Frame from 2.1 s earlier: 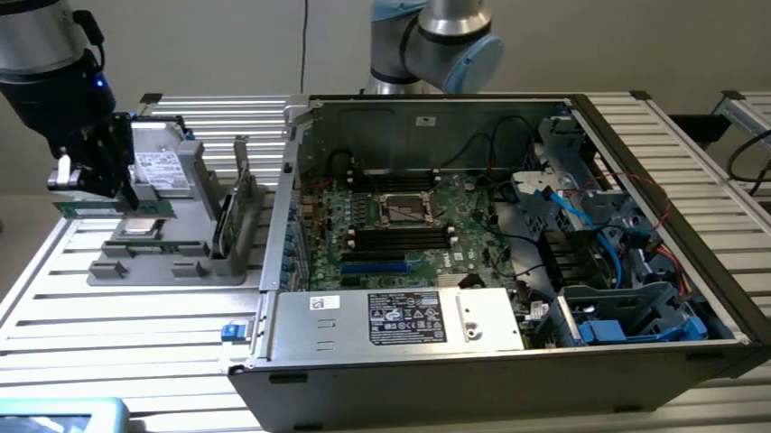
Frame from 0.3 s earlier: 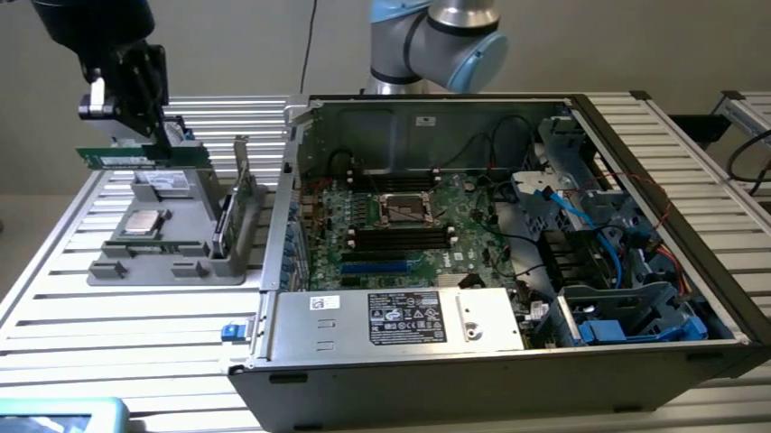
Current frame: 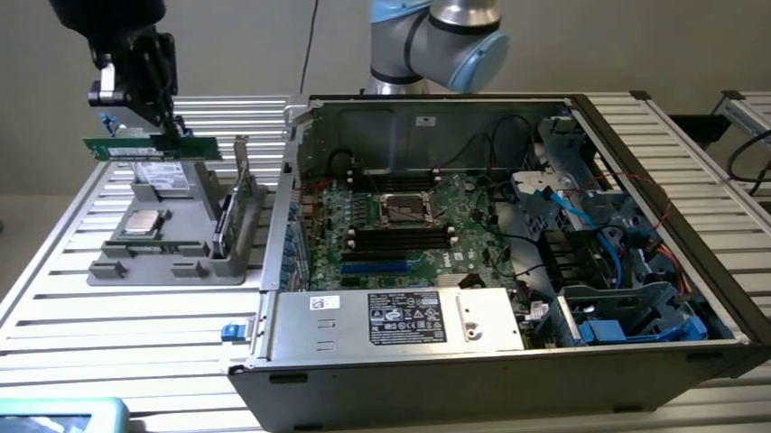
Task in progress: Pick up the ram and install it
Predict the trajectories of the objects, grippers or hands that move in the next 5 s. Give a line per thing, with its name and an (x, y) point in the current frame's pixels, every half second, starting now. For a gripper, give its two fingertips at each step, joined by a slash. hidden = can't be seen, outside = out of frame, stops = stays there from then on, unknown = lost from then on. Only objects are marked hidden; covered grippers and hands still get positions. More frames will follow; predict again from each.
green RAM module: (152, 148) (172, 143) (194, 140) (217, 138) (239, 137) (262, 137) (285, 138) (307, 140) (330, 142) (351, 143) (371, 145)
gripper: (172, 146)/(171, 148) (192, 140)/(192, 142) (215, 137)/(214, 139) (237, 136)/(237, 138) (260, 135)/(259, 137) (282, 135)/(282, 137) (305, 136)/(304, 138) (327, 138)/(327, 140) (349, 140)/(349, 142) (370, 141)/(371, 143) (392, 143)/(393, 145)

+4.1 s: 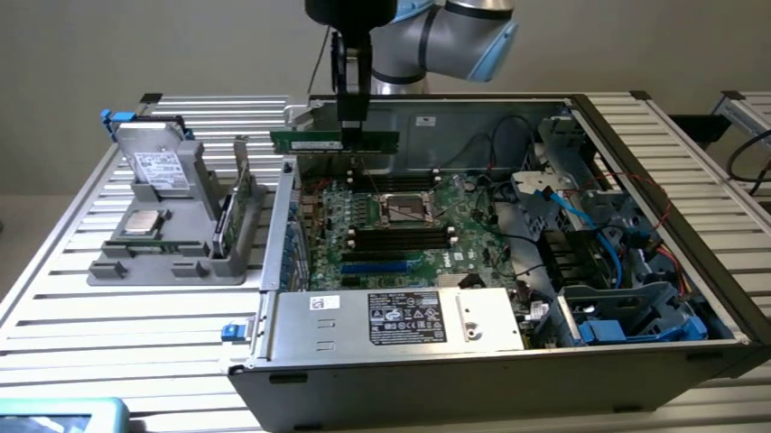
green RAM module: (335, 142) (355, 144) (375, 145) (395, 147) (411, 148) (409, 148) (408, 147) (407, 147) (407, 151) (407, 155) (406, 158)
gripper: (353, 140)/(353, 142) (375, 142)/(375, 144) (397, 144)/(397, 146) (417, 146)/(418, 148) (427, 146)/(428, 148) (427, 146)/(427, 147) (425, 144)/(426, 146) (423, 145)/(424, 146) (422, 148)/(422, 150) (421, 153)/(421, 154) (421, 156)/(421, 157)

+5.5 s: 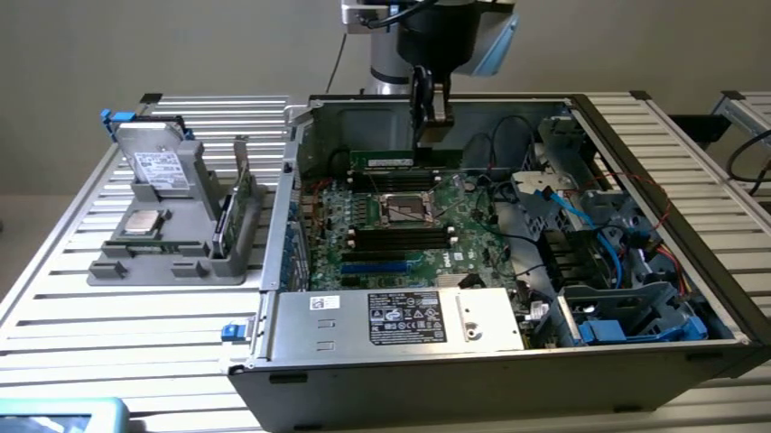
green RAM module: (406, 159) (405, 161) (404, 165) (404, 168) (404, 174) (404, 179) (405, 183) (405, 186) (406, 189) stops
gripper: (421, 157)/(421, 159) (420, 159)/(420, 161) (419, 162)/(419, 164) (418, 167)/(418, 168) (417, 172)/(418, 174) (419, 177)/(419, 179) (419, 182)/(419, 183) (419, 186)/(420, 187) (419, 189)/(419, 190) stops

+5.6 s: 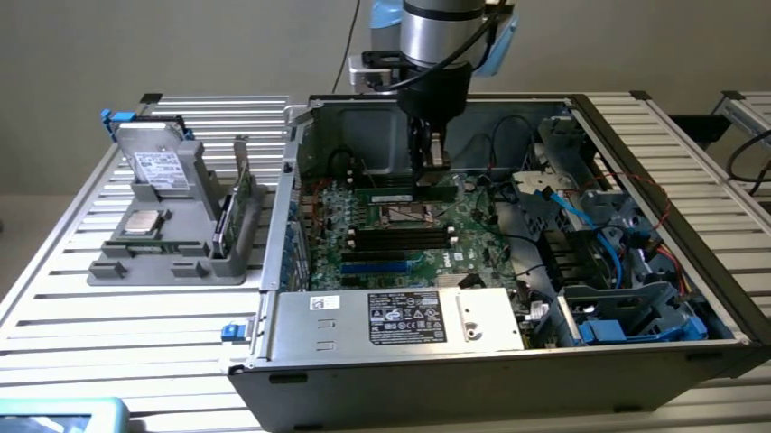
green RAM module: (406, 195) (406, 198) (406, 201) (406, 204) (406, 207) (406, 210) (406, 214) (405, 217) stops
gripper: (419, 193)/(419, 195) (420, 195)/(420, 196) (420, 200)/(420, 201) (419, 203)/(420, 205) (419, 206)/(419, 208) (418, 208)/(419, 210) (418, 212)/(418, 214) (418, 214)/(418, 216) stops

